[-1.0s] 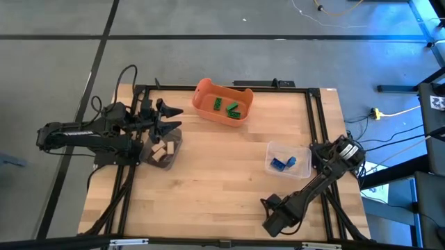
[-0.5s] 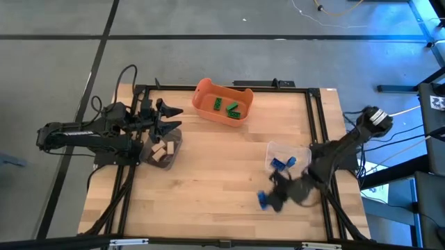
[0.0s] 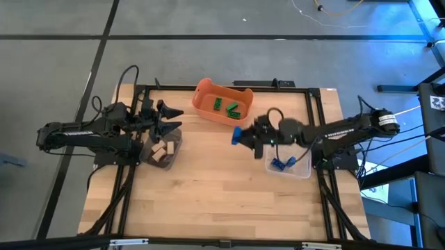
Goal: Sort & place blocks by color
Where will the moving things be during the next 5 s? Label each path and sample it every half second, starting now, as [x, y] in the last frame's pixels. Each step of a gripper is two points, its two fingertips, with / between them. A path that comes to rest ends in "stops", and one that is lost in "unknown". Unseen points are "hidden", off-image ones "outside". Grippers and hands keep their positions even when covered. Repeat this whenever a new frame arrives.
blue toy brick: [236, 135] [234, 134] hidden hidden hidden [289, 156] stops
blue toy brick: [291, 162] [291, 162] hidden [291, 171] stops
robot's left gripper: [184, 112]/[182, 122] [184, 113]/[182, 123] [184, 113]/[182, 123] [184, 113]/[182, 123] [184, 113]/[182, 123] [184, 113]/[182, 123] [184, 113]/[182, 123] [180, 127]/[179, 131] [162, 130]/[162, 130] [167, 140]/[167, 140] [176, 143]/[176, 143]
robot's right gripper: [233, 141]/[234, 137] [231, 138]/[231, 133] [255, 149]/[257, 143] [279, 160]/[284, 156] [278, 161]/[287, 153] [236, 155]/[240, 147] [231, 134]/[232, 121] stops

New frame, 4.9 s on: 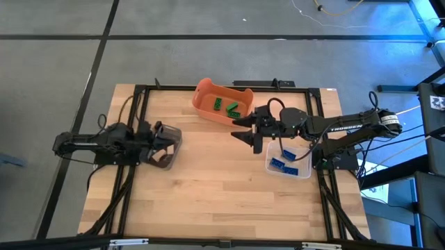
robot's right gripper: [231, 134]/[232, 122] [231, 133]/[232, 123] [237, 149]/[235, 139] [278, 149]/[278, 149] [296, 143]/[296, 143] [285, 150]/[285, 150] [279, 141]/[279, 141] stops

